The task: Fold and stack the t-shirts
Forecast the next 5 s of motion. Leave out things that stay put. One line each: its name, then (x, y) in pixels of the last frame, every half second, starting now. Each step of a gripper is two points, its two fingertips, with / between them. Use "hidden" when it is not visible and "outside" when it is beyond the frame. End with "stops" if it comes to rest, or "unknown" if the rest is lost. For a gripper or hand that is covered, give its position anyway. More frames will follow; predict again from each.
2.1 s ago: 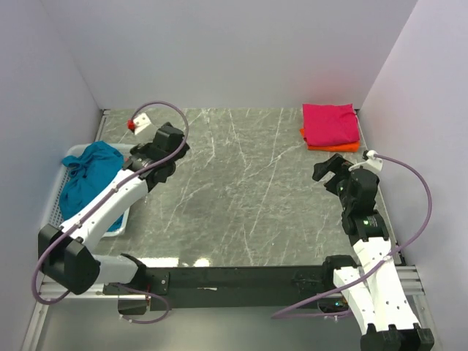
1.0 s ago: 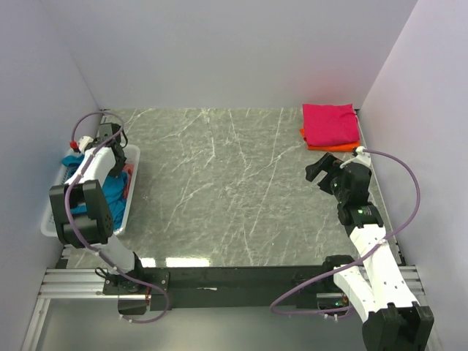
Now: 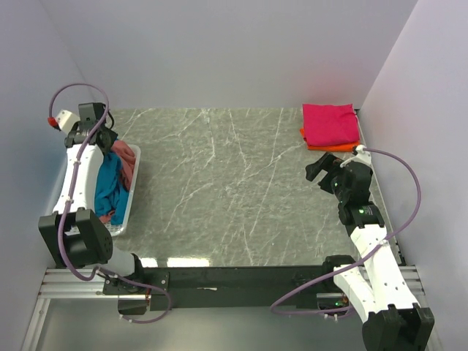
teal t-shirt: (101, 183) (100, 180) (99, 179) (125, 140) (154, 93) (247, 140) (265, 182) (265, 182) (265, 182) (263, 178) (258, 166)
robot's left gripper: (97, 156)/(107, 141) (97, 169)/(105, 153) (90, 164)/(92, 160) (73, 111)/(73, 111) (151, 35)/(151, 35) (196, 94)/(211, 92) (183, 156)/(205, 147) (205, 176)/(223, 170) (218, 182)/(227, 179) (219, 175)/(219, 175) (200, 131)/(200, 131)
robot's right gripper: (308, 166)/(328, 176) (307, 168)/(327, 177) (306, 168)/(326, 178) (308, 168)/(328, 177) (314, 165)/(335, 174) (318, 164)/(339, 174) (303, 173)/(321, 183) (283, 160)/(300, 168) (274, 147)/(289, 153) (277, 154)/(277, 154) (300, 110)/(300, 110)

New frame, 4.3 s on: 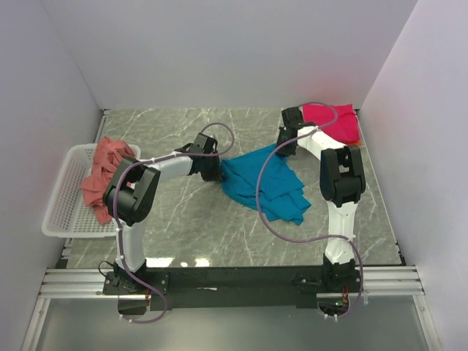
teal t-shirt: (265, 182) (260, 170) (254, 158) (249, 159) (251, 180) stops
robot's left gripper: (223, 179)/(223, 179) (208, 147)/(208, 147) (181, 109)/(181, 109) (201, 103)/(207, 104) (196, 134)/(220, 133) (170, 197)/(192, 186) (176, 215)/(189, 207) (186, 207)/(186, 207) (182, 203)/(182, 203) (180, 200)/(180, 200) (180, 199)/(180, 199)
robot's right gripper: (277, 156)/(278, 156) (287, 127)/(287, 127) (335, 115)/(335, 115) (328, 137)/(328, 137) (314, 169)/(332, 181) (316, 179)/(334, 192) (317, 179)/(335, 193) (316, 182)/(334, 195) (312, 202)/(328, 215) (304, 215)/(313, 221) (310, 214)/(310, 214)

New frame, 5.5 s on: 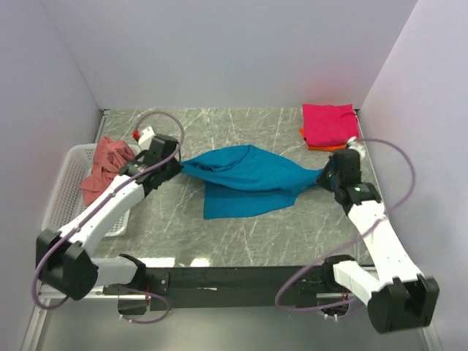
teal t-shirt: (247, 179) (268, 157) (257, 166) (259, 196) (241, 201) (236, 195) (233, 197) (232, 200) (231, 202) stops
robot's left gripper: (176, 167)/(176, 167) (143, 105)/(143, 105) (75, 84)/(75, 84) (158, 83)/(158, 83) (177, 139)/(177, 139) (174, 132)/(174, 132) (167, 133)/(167, 133) (160, 141)/(160, 141) (159, 141)/(159, 141) (155, 154)/(156, 154) (149, 154)/(166, 145)
robot's right gripper: (320, 177)/(320, 177) (378, 116)/(378, 116) outside (400, 104)/(400, 104) (308, 138)/(308, 138) (300, 138)/(300, 138) (299, 163)/(299, 163) (296, 176)/(296, 176) (291, 188)/(291, 188) (286, 210)/(286, 210) (274, 200)/(290, 208)

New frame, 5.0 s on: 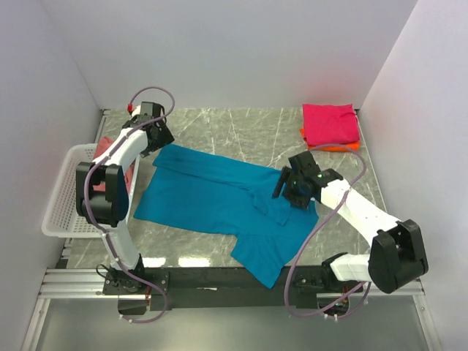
teal t-shirt: (231, 203) (231, 203) (232, 203) (238, 199) (241, 196) stops
white laundry basket: (91, 191) (91, 191) (90, 192) (88, 197) (87, 201) stops
dusty pink t-shirt: (109, 178) (109, 178) (108, 179) (106, 184) (105, 188) stops
robot's left gripper: (150, 153)/(168, 144) (161, 160)/(179, 151) (159, 161)/(175, 150) (159, 162)/(174, 150) (157, 166)/(172, 151) (162, 150)/(181, 135) (156, 227)/(175, 209) (154, 226)/(161, 217) (156, 223)/(156, 223) (157, 219)/(157, 219) (157, 218)/(157, 218)
robot's right gripper: (274, 197)/(290, 204) (277, 170)/(294, 178) (293, 173)/(308, 183) (292, 161)/(308, 168) (293, 154)/(309, 160) (298, 147)/(314, 155) (296, 188)/(312, 197) (295, 189)/(312, 198) (295, 196)/(312, 204) (261, 239)/(277, 235) (263, 265)/(276, 259)

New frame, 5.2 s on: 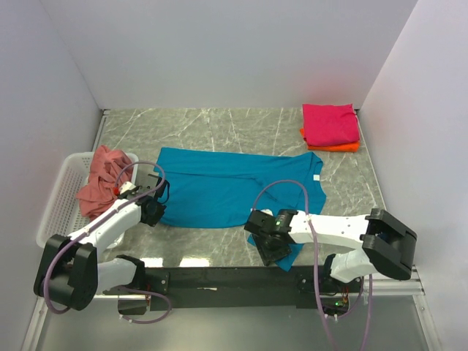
teal t-shirt: (241, 196) (240, 194) (240, 188) (239, 182) (239, 179) (238, 176) (238, 175) (235, 174) (224, 175) (217, 179) (219, 183)
robot's left gripper: (157, 218)/(157, 218) (158, 214)/(158, 214) (160, 201)/(160, 201) (160, 183)/(160, 183) (162, 172)/(162, 172) (155, 175)/(162, 166) (161, 164)/(177, 149) (170, 173)/(187, 161) (180, 210)/(199, 199) (211, 230)/(232, 221) (206, 227)/(231, 220)
robot's right gripper: (267, 264)/(278, 259) (278, 254)/(278, 254) (289, 216)/(289, 216) (294, 190)/(294, 190) (292, 170)/(292, 170) (280, 152)/(286, 151) (276, 168)/(297, 170) (270, 176)/(289, 182) (236, 136)/(250, 143) (225, 117)/(237, 126) (243, 108)/(258, 115)

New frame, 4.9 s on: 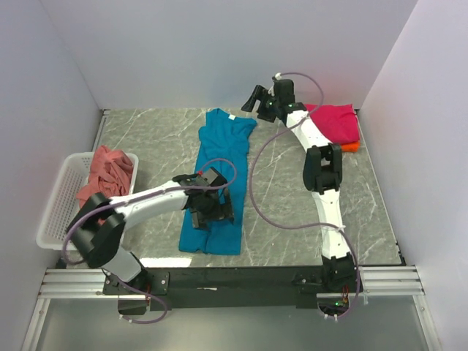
teal t-shirt: (219, 183) (219, 183) (219, 183) (219, 183) (220, 185) (223, 187) (223, 184) (224, 186) (224, 187) (224, 191) (224, 187)
robot's left gripper: (209, 229)/(233, 223) (172, 249)/(196, 238) (174, 257)/(186, 250) (176, 255)/(180, 253) (185, 253)/(185, 253) (191, 237)/(191, 237) (193, 213)/(193, 213) (189, 252)/(200, 247) (195, 259)/(200, 257) (188, 258)/(188, 258) (193, 244)/(193, 244)
robot's right gripper: (241, 109)/(256, 116) (236, 179)/(257, 178) (232, 242)/(251, 236) (230, 253)/(243, 247) (237, 256)/(237, 256) (238, 246)/(238, 246) (240, 215)/(240, 215) (245, 249)/(245, 249) (247, 251)/(247, 251) (247, 260)/(247, 260) (246, 251)/(246, 251)

